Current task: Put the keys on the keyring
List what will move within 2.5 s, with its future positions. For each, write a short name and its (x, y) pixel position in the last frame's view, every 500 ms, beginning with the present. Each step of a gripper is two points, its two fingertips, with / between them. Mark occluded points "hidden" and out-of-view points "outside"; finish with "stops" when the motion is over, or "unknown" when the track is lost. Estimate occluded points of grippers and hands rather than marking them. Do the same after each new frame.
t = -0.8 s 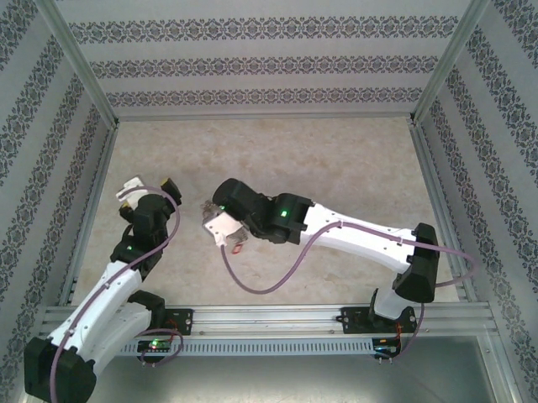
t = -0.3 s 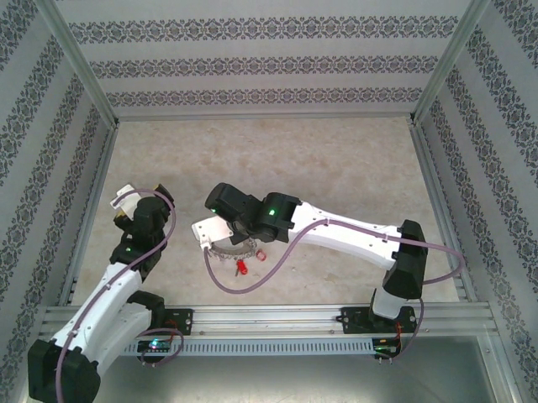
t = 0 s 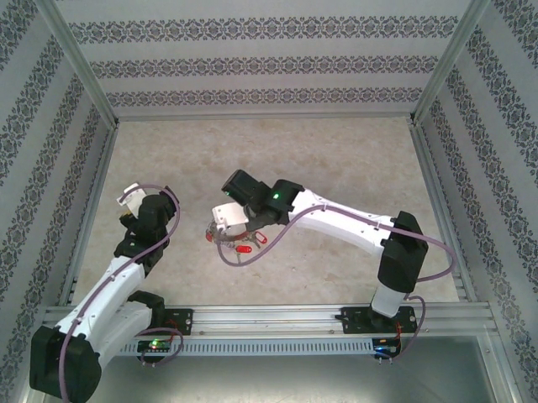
metal keyring with tagged keys: (235, 231) (255, 222) (272, 207) (279, 204) stops
robot's left gripper: (134, 209)/(161, 192) (147, 208)/(175, 194) (151, 201)/(180, 191) (149, 190)/(181, 189) (155, 194)/(186, 197) (161, 195)/(190, 197)
robot's right gripper: (246, 209)/(246, 209) (272, 189)/(272, 189) (299, 183)/(299, 182) (308, 190)/(315, 164) (327, 180)/(358, 167) (344, 196)/(374, 194)

